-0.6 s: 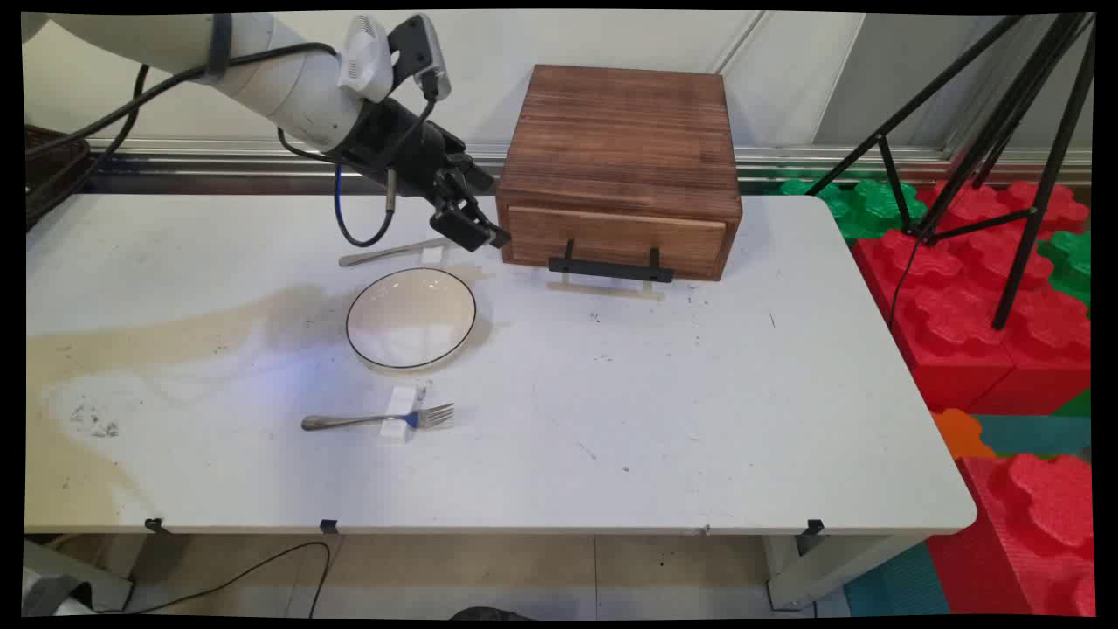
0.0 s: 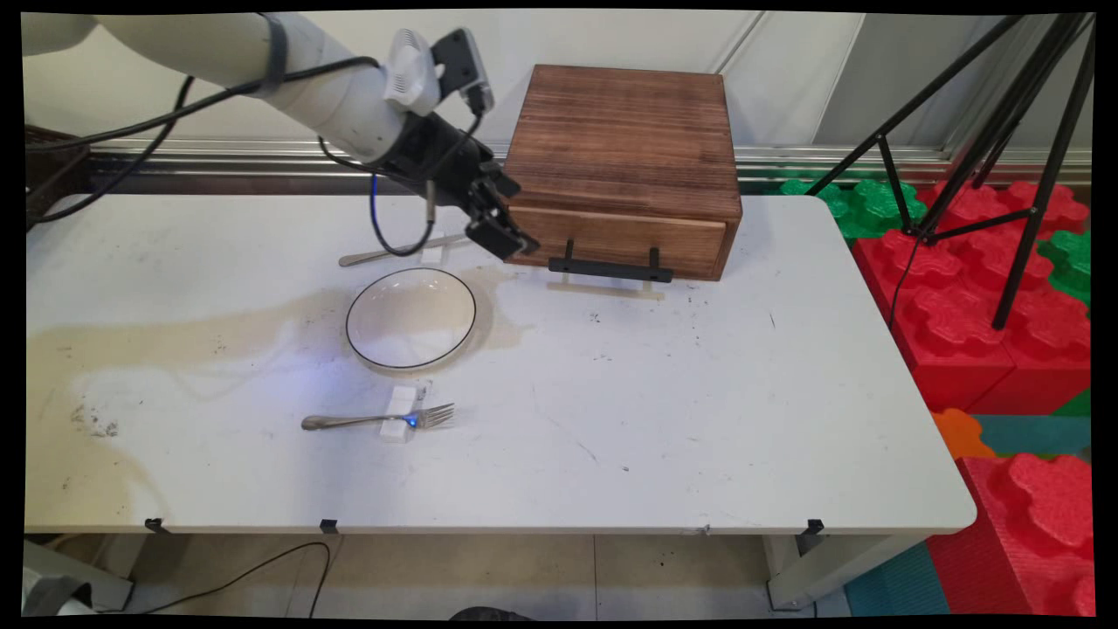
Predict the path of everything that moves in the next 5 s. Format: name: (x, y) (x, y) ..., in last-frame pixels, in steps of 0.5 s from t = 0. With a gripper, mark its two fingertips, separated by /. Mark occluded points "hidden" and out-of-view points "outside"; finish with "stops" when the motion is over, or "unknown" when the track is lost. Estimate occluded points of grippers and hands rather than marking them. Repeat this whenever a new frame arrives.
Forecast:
wooden drawer with black handle: (618, 190) (618, 190) (618, 190) (618, 190) (618, 190) (618, 190) (618, 192) (618, 200) (618, 210) (617, 223) (617, 234)
black robot gripper: (533, 248)/(517, 190) (564, 255)/(547, 199) (596, 262)/(576, 208) (614, 277)/(595, 225) (627, 292)/(608, 241) (632, 306)/(613, 256) (636, 318)/(617, 266) (638, 333)/(618, 279) (640, 350)/(619, 294) (641, 371)/(620, 312) (639, 389)/(620, 327)

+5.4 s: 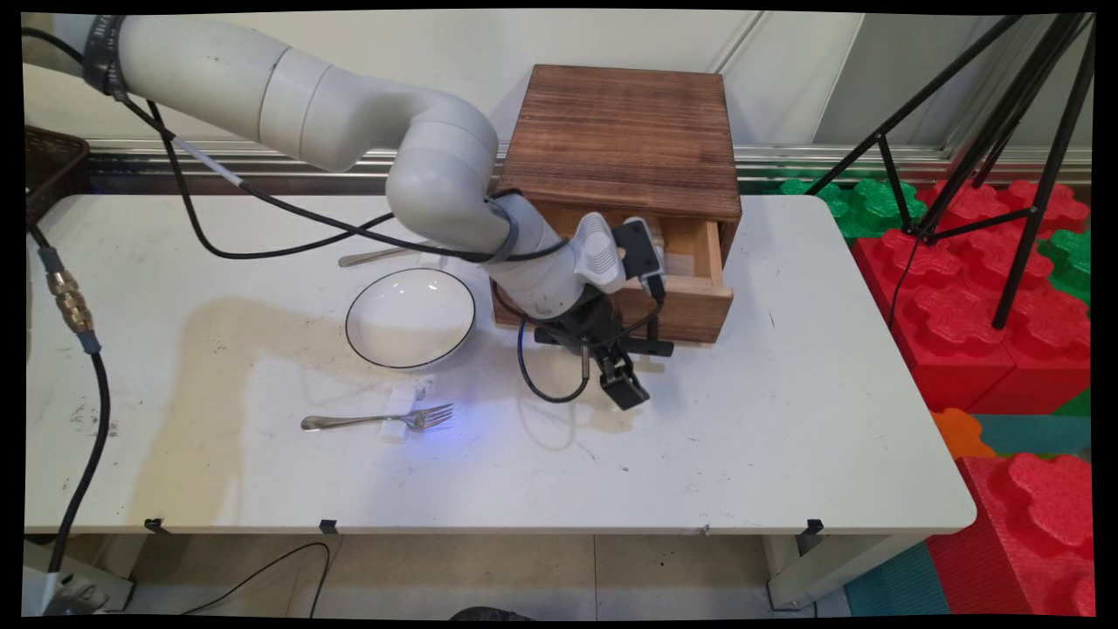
wooden drawer with black handle: (617, 243) (617, 253) (616, 259) (616, 266) (615, 273) (615, 278) (615, 284) (615, 291) (615, 302) (613, 312) (613, 320)
black robot gripper: (638, 404)/(618, 339) (636, 418)/(618, 352) (634, 429)/(618, 361) (632, 440)/(617, 370) (631, 451)/(617, 379) (630, 459)/(617, 387) (629, 467)/(617, 396) (627, 480)/(617, 406) (627, 497)/(617, 422) (629, 516)/(617, 438) (629, 528)/(617, 449)

